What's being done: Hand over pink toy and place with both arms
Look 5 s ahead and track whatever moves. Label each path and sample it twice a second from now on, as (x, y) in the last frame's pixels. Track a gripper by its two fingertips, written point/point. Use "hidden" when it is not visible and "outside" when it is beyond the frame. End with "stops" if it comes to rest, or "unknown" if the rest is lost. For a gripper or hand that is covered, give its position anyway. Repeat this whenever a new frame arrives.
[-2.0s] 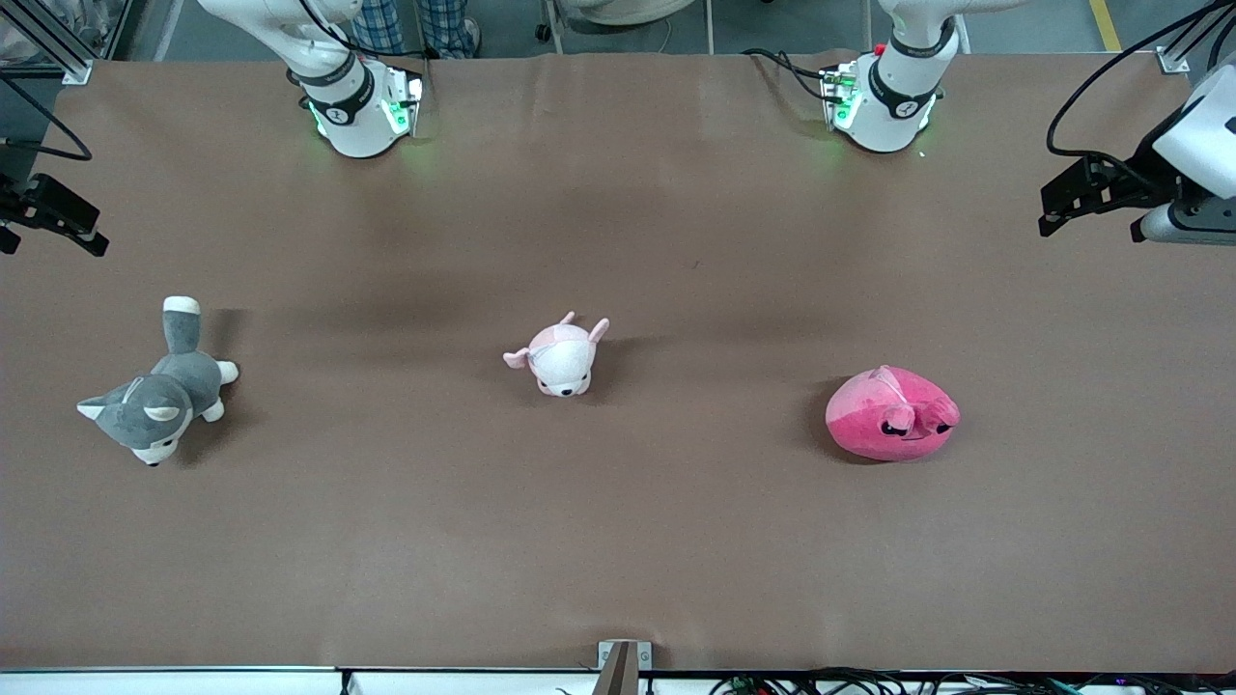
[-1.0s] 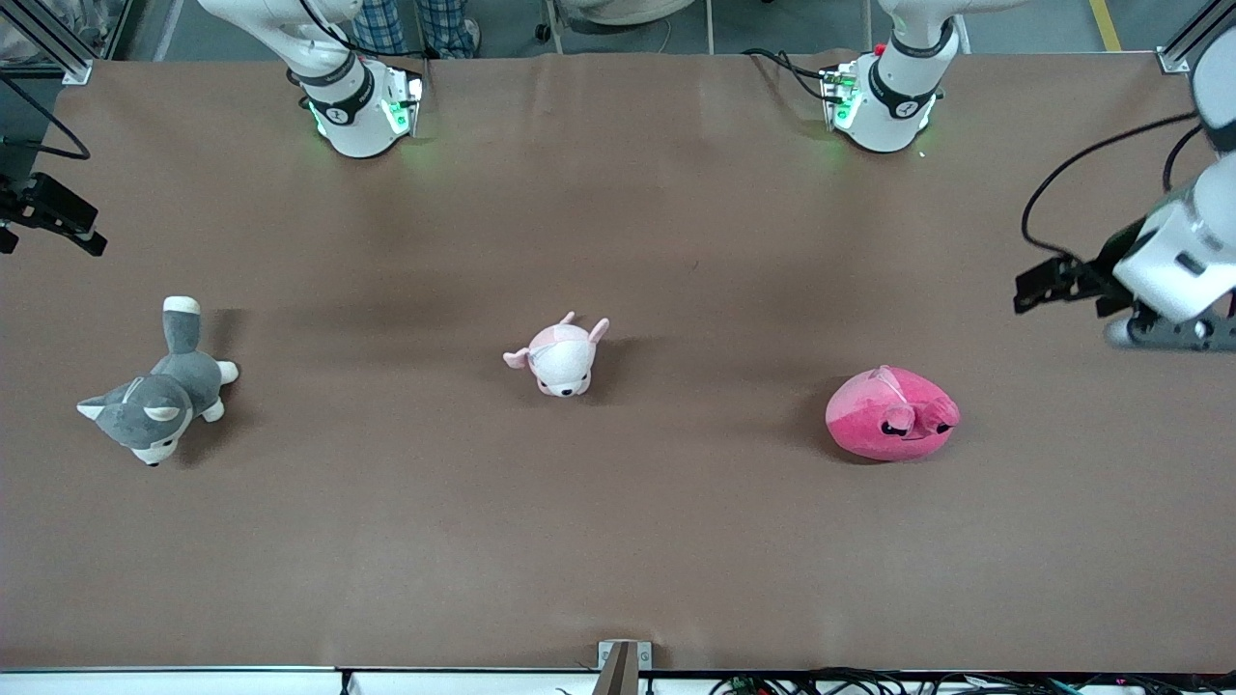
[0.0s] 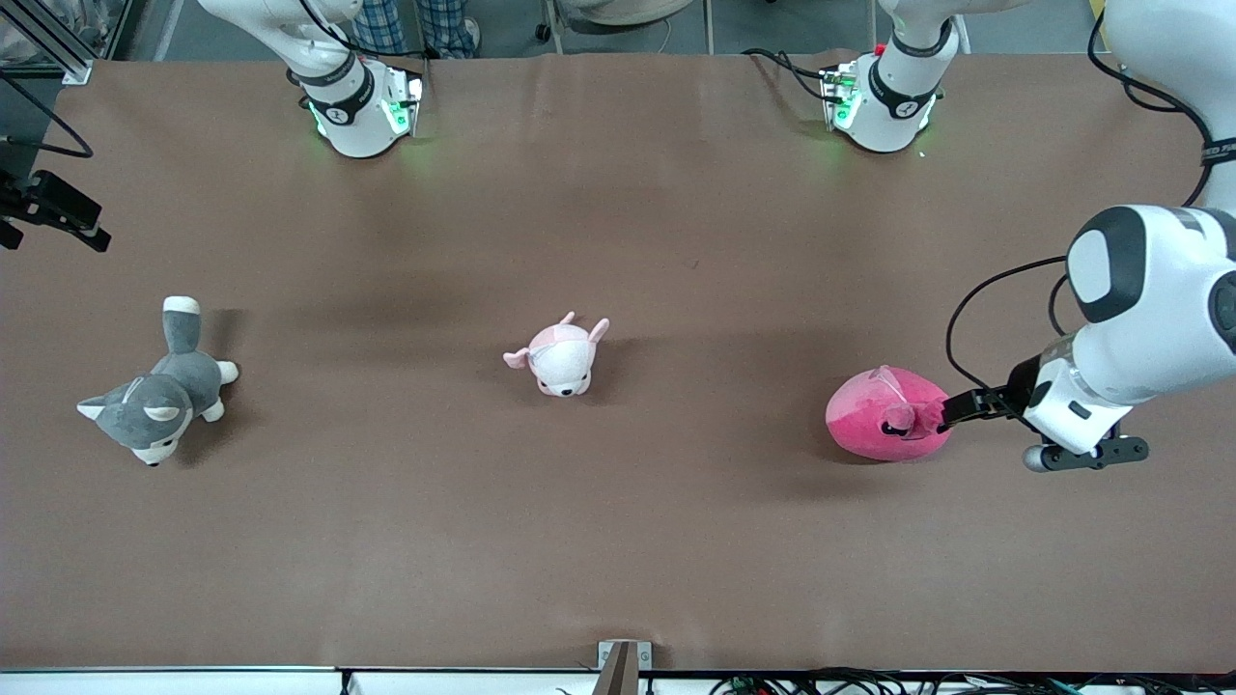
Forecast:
bright pink round plush toy: (890, 413) (890, 413) (891, 413) (906, 430) (883, 426) (800, 393) (704, 359) (610, 329) (522, 301) (506, 293) (503, 290)
robot's left gripper: (947, 419)/(1004, 412) (928, 423)/(969, 416) (933, 421)/(952, 417) (940, 422)/(944, 421) (933, 417)/(938, 416) (849, 383)/(854, 382) (735, 326)/(740, 325) (606, 290)/(612, 290) (523, 268)/(528, 267) (503, 260)/(508, 259) (498, 255)/(503, 254)
robot's right gripper: (21, 242)/(103, 245) (35, 243)/(117, 244) (42, 240)/(124, 240) (72, 243)/(149, 239) (170, 242)/(222, 233) (258, 248)/(298, 234) (330, 251)/(370, 235) (356, 254)/(393, 238) (380, 255)/(415, 237) (400, 256)/(437, 240) (417, 278)/(455, 265)

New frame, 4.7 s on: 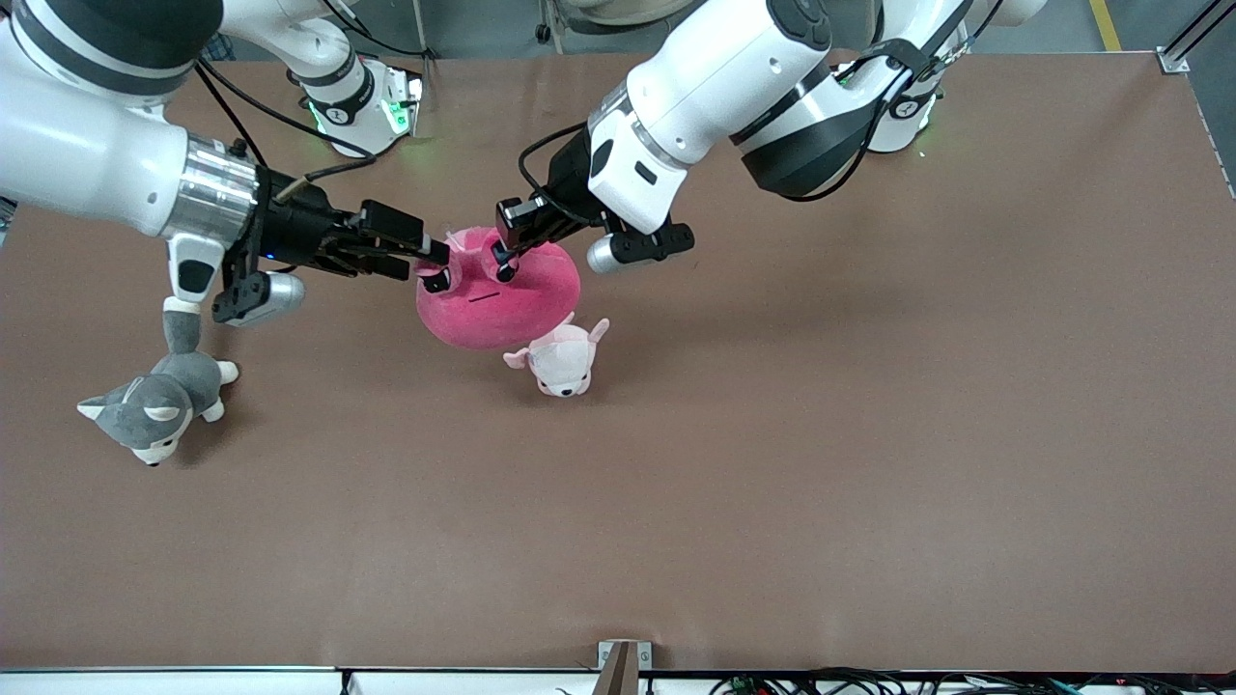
bright pink round plush toy: (498, 290) (508, 291) (508, 294) (458, 309) (408, 324) (344, 341) (320, 350) (337, 354) (349, 357) stops
robot's left gripper: (498, 255)/(503, 254) (498, 256)/(504, 255) (500, 258)/(505, 257) (486, 263)/(524, 253) (584, 329)/(644, 310) (813, 385)/(881, 370) (949, 370)/(1028, 363) (1019, 304)/(1106, 299) (1053, 212)/(1139, 207) (1027, 188)/(1111, 186) (1017, 188)/(1100, 187)
robot's right gripper: (410, 271)/(448, 256) (421, 279)/(454, 267) (450, 269)/(455, 267) (450, 268)/(455, 266) (402, 282)/(406, 281) (288, 318)/(292, 317) (261, 337)/(264, 337) (290, 344)/(292, 343) (297, 349)/(299, 349) (312, 352)/(314, 352) (272, 365)/(286, 364)

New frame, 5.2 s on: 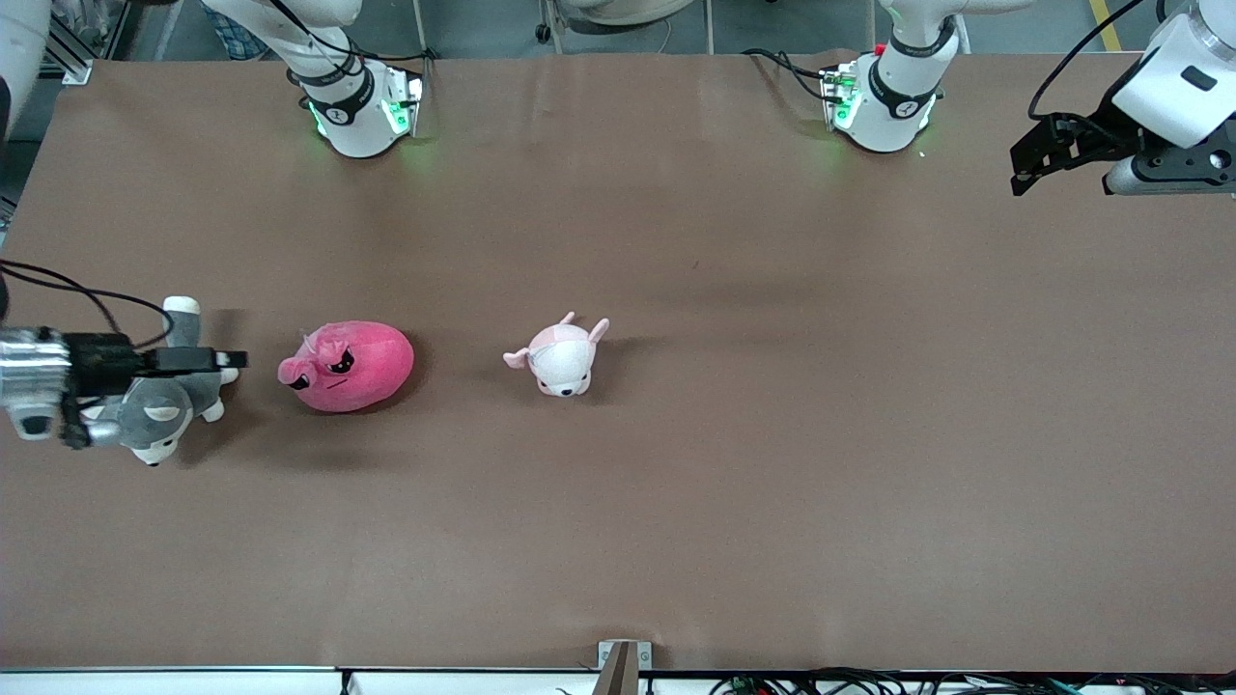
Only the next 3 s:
robot's left gripper: (1017, 190)/(1100, 189) (1016, 205)/(1098, 204) (1014, 217)/(1095, 216) stops
robot's right gripper: (222, 362)/(245, 358) (73, 326)/(128, 317) (27, 296)/(104, 295) (14, 297)/(91, 306) (9, 283)/(92, 292) (14, 278)/(94, 287) (33, 265)/(111, 274)

